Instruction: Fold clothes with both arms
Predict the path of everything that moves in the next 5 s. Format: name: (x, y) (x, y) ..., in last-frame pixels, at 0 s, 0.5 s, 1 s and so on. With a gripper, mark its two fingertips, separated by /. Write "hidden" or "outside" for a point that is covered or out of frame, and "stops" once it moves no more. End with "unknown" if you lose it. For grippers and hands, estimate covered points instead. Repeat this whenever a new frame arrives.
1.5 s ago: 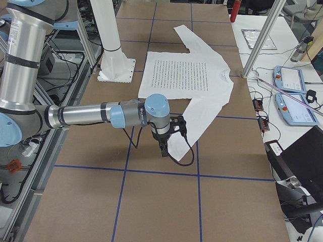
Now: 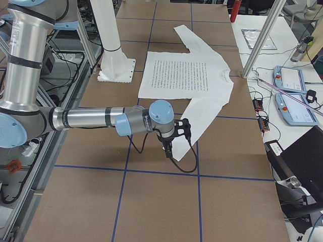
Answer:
white long-sleeve printed shirt: (190, 82) (190, 82) (190, 82) (190, 82) (190, 82) (190, 82) (190, 82) (190, 82) (190, 80) (188, 77) (187, 74)
robot's right gripper: (168, 137)/(170, 154) (174, 146)/(173, 163) (181, 146)/(179, 161) (179, 147)/(177, 161) (181, 149)/(179, 162) (178, 154)/(177, 164) (176, 159)/(175, 161) (179, 155)/(179, 155) (187, 129)/(187, 129) (201, 82)/(200, 82) (200, 50)/(200, 50)

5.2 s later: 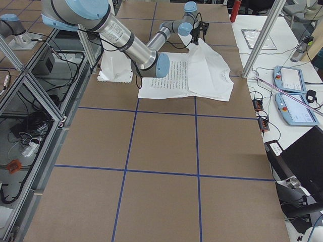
robot's left gripper: outside outside/(184, 0) (191, 1)/(188, 3) (193, 4)/(191, 7) (189, 13)/(189, 16) (186, 19)/(186, 22) (184, 22)/(184, 25) (183, 24)/(182, 27) (182, 25)/(182, 27) (183, 27)/(183, 27) (189, 26)/(189, 26)
robot's right gripper: (197, 45)/(197, 45) (194, 44)/(194, 44) (191, 42)/(190, 43) (190, 33)/(188, 41) (190, 28)/(188, 38) (189, 36)/(187, 46) (188, 39)/(186, 49) (188, 41)/(186, 52) (188, 42)/(186, 53) (188, 43)/(186, 53) (189, 47)/(188, 58)

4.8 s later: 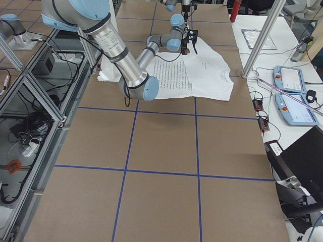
robot's left gripper: (185, 26)/(185, 26) (195, 29)/(195, 29) (199, 42)/(199, 42) (195, 59)/(195, 59) (188, 72)/(188, 72) (186, 78)/(186, 78) (186, 81)/(186, 81) (186, 81)/(187, 82) (183, 77)/(189, 78) (178, 62)/(181, 64) (180, 48)/(177, 51)
robot's right gripper: (188, 44)/(186, 54) (191, 56)/(190, 67) (194, 70)/(194, 82) (190, 73)/(190, 85) (188, 76)/(188, 89) (188, 77)/(188, 89) (188, 76)/(188, 89) (187, 75)/(187, 88) (188, 77)/(187, 90) (187, 86)/(183, 98) (177, 89)/(169, 100)

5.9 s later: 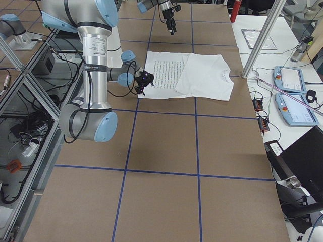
robot's left gripper: (175, 33)/(172, 36) (170, 33)/(167, 34) (169, 33)/(166, 34) (170, 33)/(167, 34) (170, 33)/(167, 34) (166, 37)/(164, 38) (158, 48)/(158, 52) (154, 49)/(155, 53) (149, 51)/(150, 55) stops
robot's right gripper: (153, 86)/(145, 95) (146, 86)/(138, 94) (144, 91)/(137, 97) (142, 93)/(138, 97) (140, 95)/(140, 95) (139, 92)/(139, 92) stops

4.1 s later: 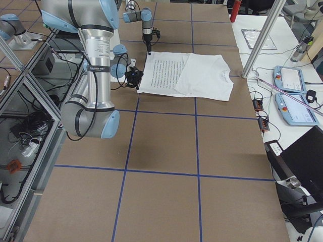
white long-sleeve printed shirt: (186, 76) (186, 76) (186, 76) (186, 76) (186, 76) (186, 76) (186, 75) (186, 75) (183, 75) (180, 74) (178, 74)
robot's left gripper: (148, 51)/(149, 55) (147, 52)/(148, 55) (147, 51)/(148, 54) (147, 51)/(148, 54) (147, 52)/(148, 55) (148, 52)/(149, 55) (149, 53)/(149, 53) (149, 51)/(150, 52) (147, 46)/(147, 46) (141, 47)/(141, 47) (141, 46)/(141, 46)
robot's right gripper: (138, 89)/(138, 89) (138, 90)/(138, 90) (138, 90)/(138, 90) (138, 90)/(138, 90) (138, 90)/(138, 90) (138, 90)/(138, 90) (138, 90)/(138, 90) (138, 90)/(138, 90) (135, 86)/(135, 86) (130, 83)/(130, 83) (132, 82)/(132, 82)

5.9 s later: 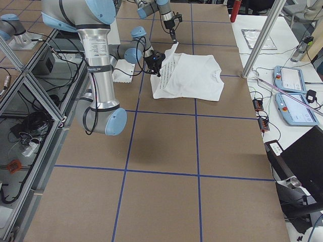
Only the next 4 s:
white long-sleeve printed shirt: (187, 76) (192, 76) (196, 76) (197, 77) stops
robot's left gripper: (176, 44)/(176, 44) (192, 42)/(192, 43) (201, 46)/(201, 47) (208, 49)/(208, 50) (209, 50)/(209, 50) (210, 51)/(210, 51) (210, 51)/(210, 51) (211, 49)/(212, 49) (212, 46)/(213, 47)
robot's right gripper: (160, 76)/(160, 76) (185, 80)/(185, 80) (203, 82)/(203, 82) (212, 88)/(212, 88) (216, 93)/(216, 93) (216, 93)/(216, 93) (217, 92)/(214, 94) (218, 90)/(214, 95) (203, 87)/(197, 92)

